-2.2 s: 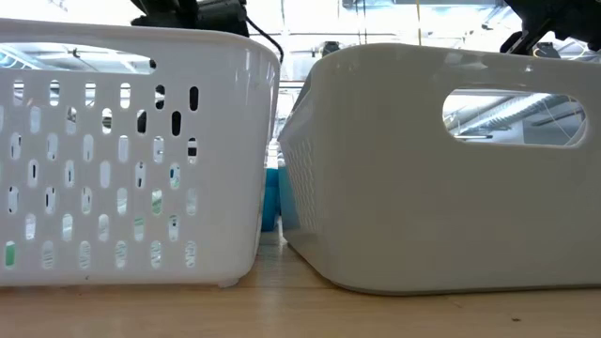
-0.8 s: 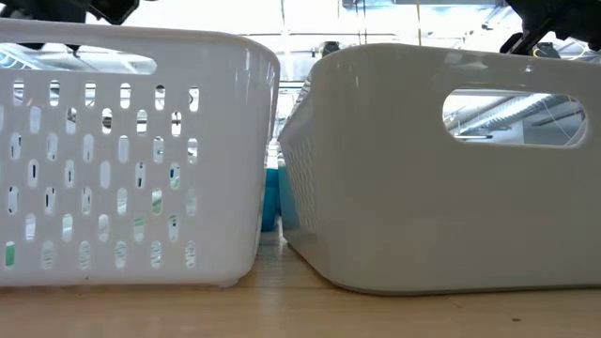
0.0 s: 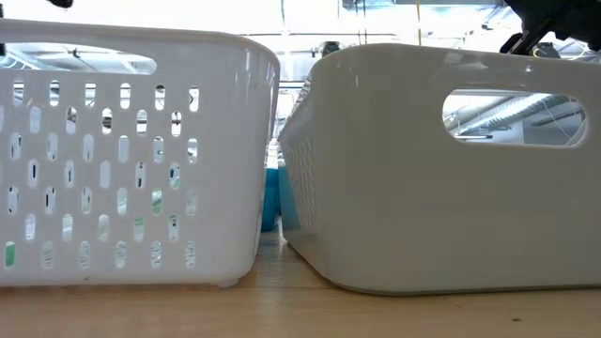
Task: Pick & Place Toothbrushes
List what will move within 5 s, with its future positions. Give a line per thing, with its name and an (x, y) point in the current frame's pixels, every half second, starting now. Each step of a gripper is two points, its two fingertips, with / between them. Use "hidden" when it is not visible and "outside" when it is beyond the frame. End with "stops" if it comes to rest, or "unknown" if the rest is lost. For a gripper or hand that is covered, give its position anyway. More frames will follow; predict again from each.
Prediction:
white perforated basket: (131, 154) (131, 154) (131, 154) (131, 154) (135, 154) (148, 153) stops

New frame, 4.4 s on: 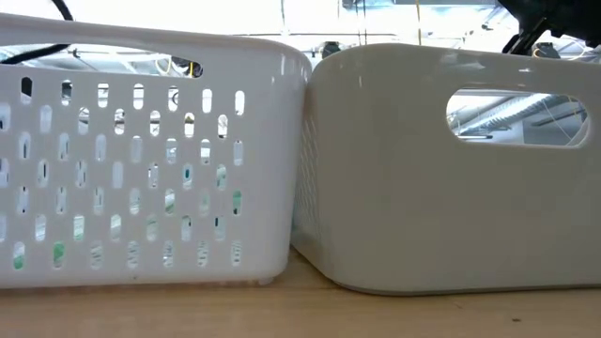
orange toothbrush: hidden hidden hidden hidden (148, 4) (210, 3) (266, 3) (272, 4) (284, 5) (286, 7) (287, 10)
right gripper: (490, 70)/(504, 75) (490, 70)/(504, 75) (490, 70)/(504, 75) (489, 69)/(503, 73) (487, 67)/(501, 71) (478, 49)/(493, 51) (430, 13)/(443, 12) (368, 2)/(377, 1) (306, 6)/(310, 0) (287, 0)/(294, 0) (283, 0)/(290, 0)

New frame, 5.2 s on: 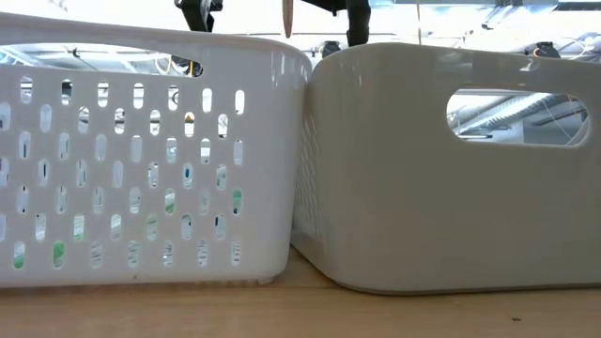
orange toothbrush: (287, 11) (294, 18) (304, 27) (314, 46) hidden hidden hidden hidden hidden hidden hidden
left gripper: outside outside (252, 18)/(247, 15) (216, 39)/(205, 35) (207, 56)/(194, 57) (203, 64)/(192, 68) stops
right gripper: (284, 0)/(291, 0) (283, 13)/(287, 9) (289, 31)/(289, 24) (301, 58)/(304, 52) (313, 86)/(320, 84) (336, 118)/(346, 118) (347, 134)/(357, 134) (347, 137)/(357, 137) (347, 138)/(357, 138) (340, 139)/(370, 139) (340, 133)/(372, 133)

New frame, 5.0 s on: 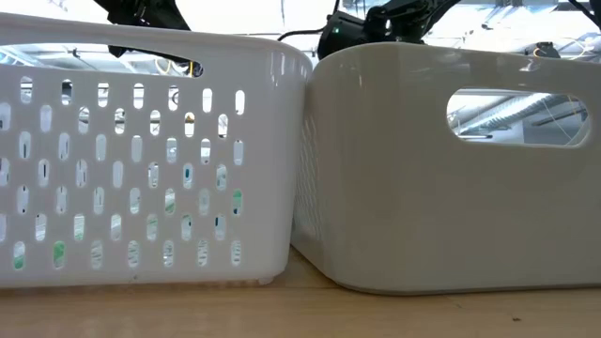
right gripper: (340, 133)/(372, 133) (381, 119)/(413, 119) (418, 115)/(452, 115) (444, 149)/(479, 149) (470, 183)/(507, 183) (463, 191)/(501, 191) (455, 189)/(492, 189) (450, 190)/(486, 190) (448, 196)/(480, 196) (450, 196)/(468, 196) (451, 197)/(461, 197)

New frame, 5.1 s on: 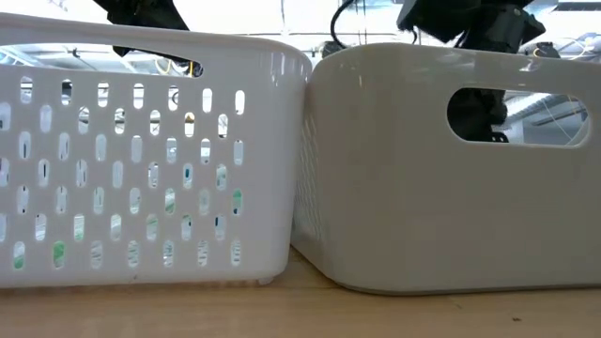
left gripper: (202, 64)/(192, 68) (202, 64)/(192, 68) (202, 64)/(192, 68) (203, 63)/(193, 66) (205, 61)/(195, 64) (208, 59)/(197, 62) outside outside outside outside (308, 0)/(302, 0)
right gripper: (451, 197)/(460, 197) (449, 195)/(458, 195) (447, 193)/(456, 193) (452, 191)/(461, 191) (461, 187)/(470, 187) (470, 184)/(480, 184) (448, 146)/(456, 145) (404, 85)/(409, 81) (360, 24)/(362, 17) (345, 9)/(347, 3) (336, 7)/(340, 2)

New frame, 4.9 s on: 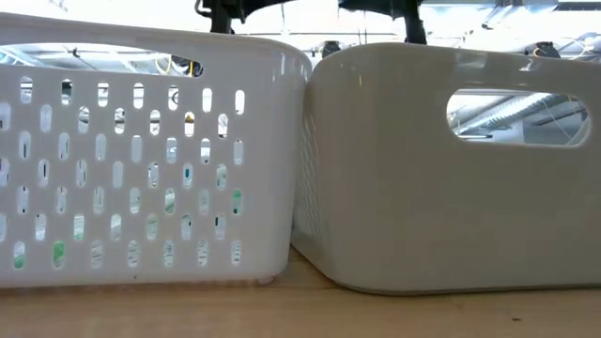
left gripper: (302, 0)/(297, 0) (331, 0)/(325, 0) (329, 0)/(323, 0) (310, 0)/(303, 0) (324, 8)/(315, 6) (239, 91)/(225, 92) (192, 133)/(179, 134) (179, 152)/(166, 152) (190, 156)/(177, 156) (200, 160)/(186, 160) (207, 158)/(177, 158)
right gripper: (338, 7)/(342, 2) (328, 7)/(332, 2) (321, 8)/(325, 3) (321, 9)/(322, 1) (332, 22)/(345, 3) (360, 49)/(372, 42) (369, 54)/(381, 53) stops

